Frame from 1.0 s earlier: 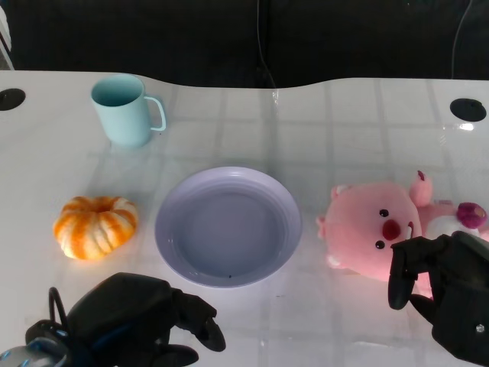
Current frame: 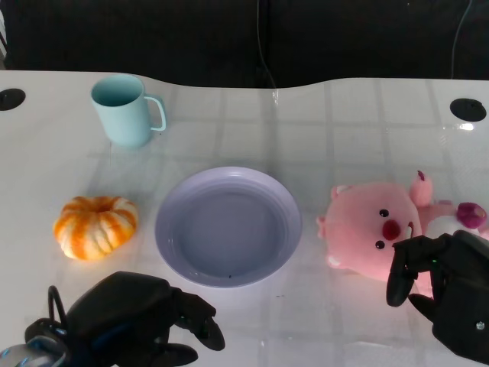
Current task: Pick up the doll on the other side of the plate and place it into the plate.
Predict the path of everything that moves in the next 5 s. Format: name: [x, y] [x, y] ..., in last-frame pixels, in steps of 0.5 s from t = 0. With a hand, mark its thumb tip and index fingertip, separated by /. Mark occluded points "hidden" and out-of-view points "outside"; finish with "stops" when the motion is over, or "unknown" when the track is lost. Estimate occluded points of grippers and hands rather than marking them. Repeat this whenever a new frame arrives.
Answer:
pink plush doll: [403, 232] [403, 232] [404, 229] [405, 222] [406, 214] [403, 207] [403, 208] [381, 205] [316, 197] [251, 190] [247, 194]
left robot hand: [196, 356]/[220, 347] [196, 356]/[221, 347] [197, 358]/[222, 348] [200, 359]/[226, 351] [203, 362]/[229, 354] [203, 365]/[230, 360] [206, 365]/[233, 361] [208, 365]/[235, 362] [211, 365]/[239, 364] [214, 365]/[243, 365] [215, 365]/[244, 365]
right robot hand: [410, 296]/[393, 304] [411, 281]/[401, 229] [414, 265]/[408, 186] [420, 251]/[415, 187] [423, 234]/[420, 188] [419, 219]/[417, 185] [423, 217]/[418, 183] [403, 211]/[398, 177] [339, 202]/[332, 166] [276, 193]/[266, 156] [280, 198]/[266, 151]

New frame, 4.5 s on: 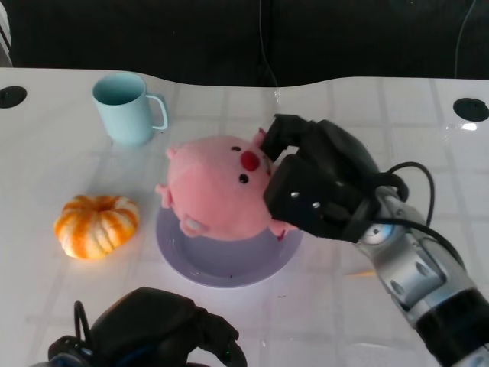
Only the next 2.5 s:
pink plush doll: [251, 190] [247, 194] [244, 198] [241, 202] stops
left robot hand: [214, 365]/[243, 365] [215, 365]/[244, 365] [216, 365]/[244, 362] [217, 365]/[244, 360] [213, 365]/[240, 358] [207, 362]/[233, 354]
right robot hand: [276, 193]/[266, 156] [280, 198]/[266, 151] [285, 203]/[266, 146] [302, 213]/[279, 151] [362, 251]/[335, 210] [384, 296]/[359, 300]

